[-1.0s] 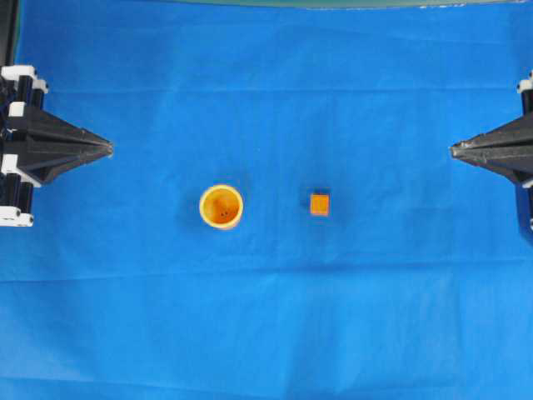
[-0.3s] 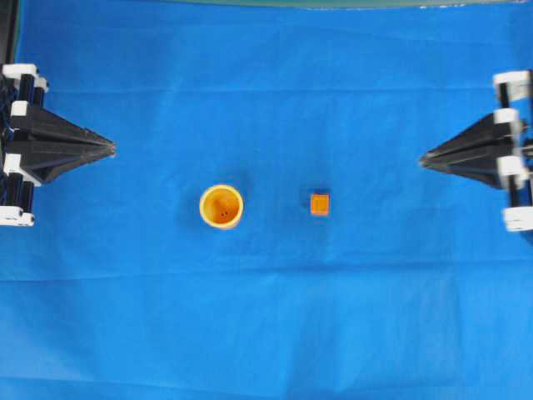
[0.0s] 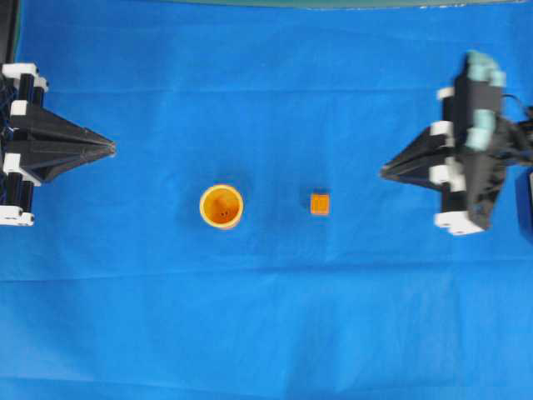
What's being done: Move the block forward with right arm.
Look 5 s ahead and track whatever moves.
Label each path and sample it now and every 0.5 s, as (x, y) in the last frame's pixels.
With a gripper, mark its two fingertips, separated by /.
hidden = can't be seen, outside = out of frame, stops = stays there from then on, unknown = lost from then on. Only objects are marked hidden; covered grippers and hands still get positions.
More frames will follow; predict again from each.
small orange block: (320, 204) (320, 204) (320, 204) (320, 204) (320, 204) (321, 205) (333, 203) (351, 200) (370, 197) (369, 252) hidden
robot's right gripper: (370, 186)/(371, 167) (326, 207)/(328, 165) (322, 220)/(321, 175) (306, 227)/(304, 179) (301, 230)/(299, 182) (305, 226)/(303, 188) (310, 222)/(309, 184) (336, 208)/(335, 164) (351, 221)/(352, 173) (352, 278)/(352, 228) (347, 360)/(343, 306)

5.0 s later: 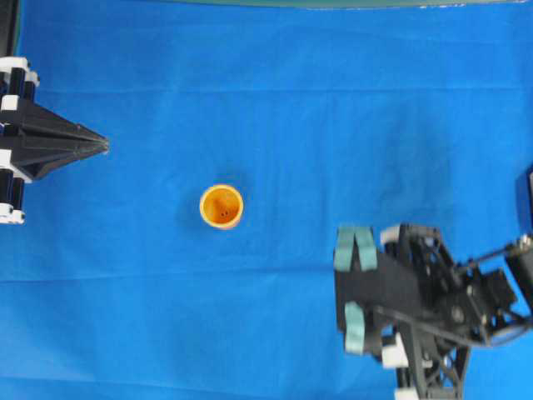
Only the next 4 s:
robot's right gripper: (347, 360)/(343, 305) outside/(337, 365) outside/(340, 383) outside/(338, 386) outside/(338, 390) outside/(338, 390) outside/(338, 390) outside/(338, 390) outside/(336, 393)

